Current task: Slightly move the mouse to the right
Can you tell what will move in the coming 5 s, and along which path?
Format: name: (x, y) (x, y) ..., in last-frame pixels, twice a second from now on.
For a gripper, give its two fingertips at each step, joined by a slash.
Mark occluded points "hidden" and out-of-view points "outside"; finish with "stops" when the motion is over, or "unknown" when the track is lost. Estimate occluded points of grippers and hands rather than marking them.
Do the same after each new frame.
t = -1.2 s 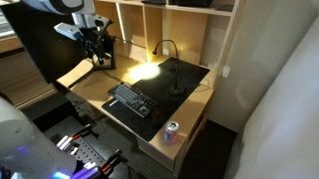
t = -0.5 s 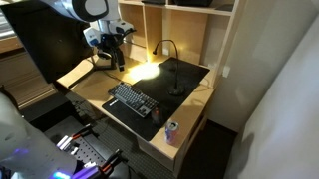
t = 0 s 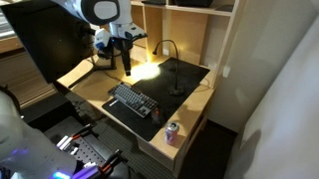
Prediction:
gripper: (130, 75)/(127, 65) (144, 92)/(147, 80) (144, 95)/(149, 84) (147, 106)/(156, 97) (146, 109)/(159, 103) (149, 111)/(163, 107) (153, 113)/(167, 109) (153, 116)/(167, 112) (150, 119)/(164, 116) (154, 119)/(164, 116) (156, 119)/(166, 116)

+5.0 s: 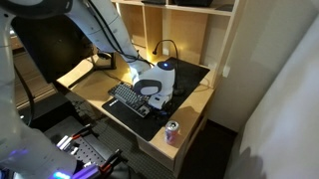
gripper: (156, 119)/(166, 116) (158, 114)/(169, 114) (157, 112)/(168, 113) (160, 114)/(170, 117) (158, 111)/(168, 115) (158, 111)/(168, 115) (159, 110)/(168, 115) (159, 110)/(168, 115) (158, 109)/(169, 115) (158, 106)/(171, 113) (149, 98)/(165, 104)

